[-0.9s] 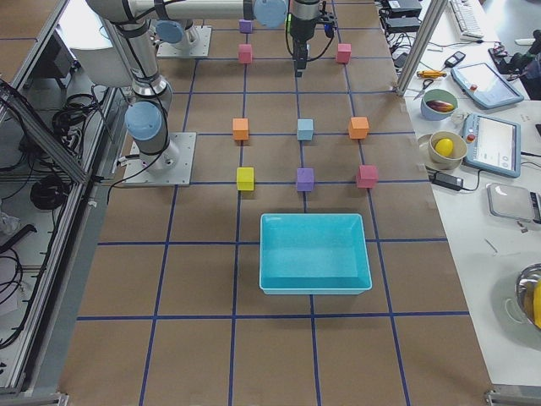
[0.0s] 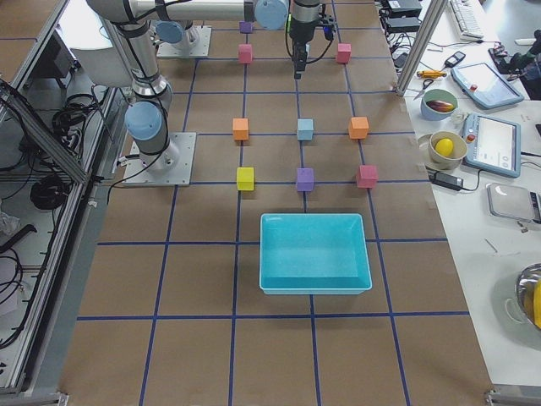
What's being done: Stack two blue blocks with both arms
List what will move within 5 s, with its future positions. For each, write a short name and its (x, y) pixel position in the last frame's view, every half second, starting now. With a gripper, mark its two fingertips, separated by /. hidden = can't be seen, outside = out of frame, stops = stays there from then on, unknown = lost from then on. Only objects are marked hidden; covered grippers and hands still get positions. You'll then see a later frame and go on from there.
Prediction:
light blue block: (305, 129) (305, 129) (305, 129) (305, 129) (304, 129) (308, 122) (311, 114) (304, 103) (298, 92) stops
right gripper: (298, 79)/(298, 74) (302, 95)/(303, 89) (307, 111)/(308, 104) (311, 126)/(313, 119) (309, 135)/(311, 128) (312, 127)/(313, 120) (314, 119)/(315, 113) (308, 108)/(309, 101) (302, 96)/(303, 90) stops
left gripper: outside outside outside (303, 44)/(304, 38) (298, 55)/(299, 49) (300, 51)/(301, 46) stops

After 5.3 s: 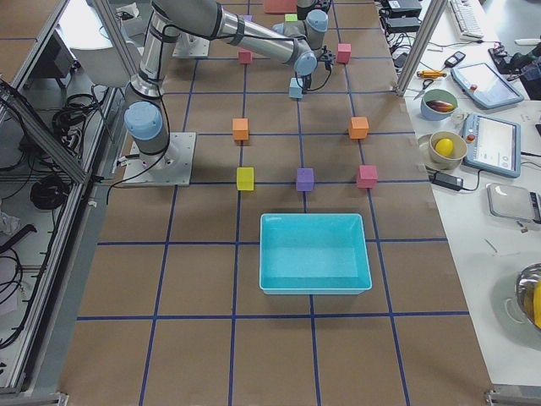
right gripper: (304, 93)/(306, 86) (303, 91)/(305, 84) (302, 90)/(303, 83) (301, 87)/(302, 81) (300, 82)/(301, 76) (296, 82)/(297, 76) stops
left gripper: (302, 51)/(303, 46) (298, 59)/(299, 53) (295, 67)/(296, 61) (292, 74)/(294, 68) (298, 77)/(298, 71) (298, 75)/(298, 70) (298, 73)/(298, 68) (298, 70)/(298, 64) (298, 62)/(298, 56) (298, 52)/(298, 46) (298, 44)/(298, 38)

